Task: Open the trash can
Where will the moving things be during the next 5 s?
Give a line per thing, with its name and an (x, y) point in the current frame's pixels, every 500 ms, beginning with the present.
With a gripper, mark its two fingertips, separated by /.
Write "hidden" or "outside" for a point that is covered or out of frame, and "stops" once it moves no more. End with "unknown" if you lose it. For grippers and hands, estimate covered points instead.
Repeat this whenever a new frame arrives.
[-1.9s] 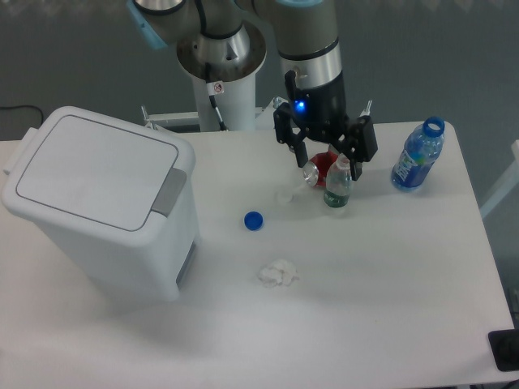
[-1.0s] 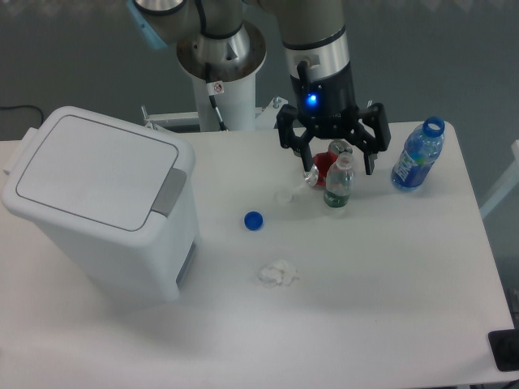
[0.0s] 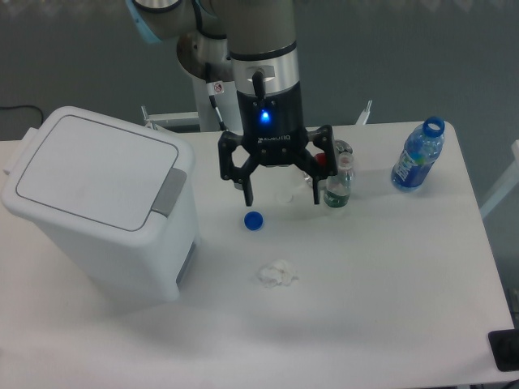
gripper: (312, 201)/(250, 203) (278, 209)/(217, 212) (250, 210)/(189, 210) (250, 204)/(189, 201) (245, 204)/(187, 199) (245, 205)/(188, 200) (241, 206)/(185, 200) (238, 207)/(182, 201) stops

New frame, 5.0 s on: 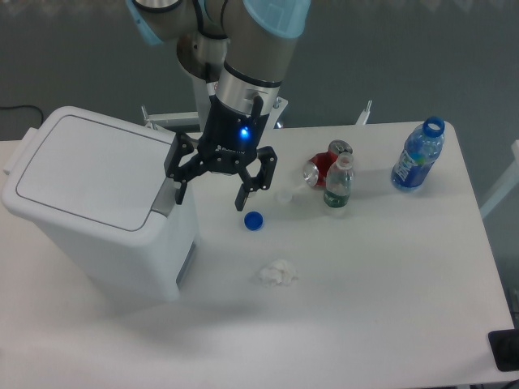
white trash can: (105, 201) (105, 201) (105, 201) (105, 201) (105, 201) (105, 201) (105, 201) (105, 201) (105, 201) (104, 197) (101, 190)

